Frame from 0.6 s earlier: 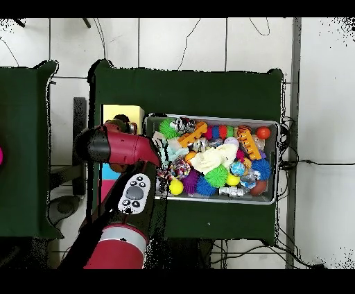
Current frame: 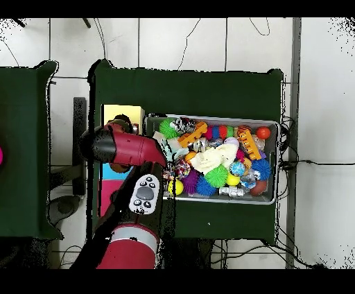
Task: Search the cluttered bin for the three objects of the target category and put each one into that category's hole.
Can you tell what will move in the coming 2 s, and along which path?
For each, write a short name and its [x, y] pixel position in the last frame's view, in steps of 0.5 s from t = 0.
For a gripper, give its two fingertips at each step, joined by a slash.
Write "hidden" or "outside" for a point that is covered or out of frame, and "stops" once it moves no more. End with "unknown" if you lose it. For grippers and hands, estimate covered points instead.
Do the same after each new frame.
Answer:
gripper: [131, 122]/[131, 122] [130, 124]/[130, 124] [128, 126]/[128, 126] stops

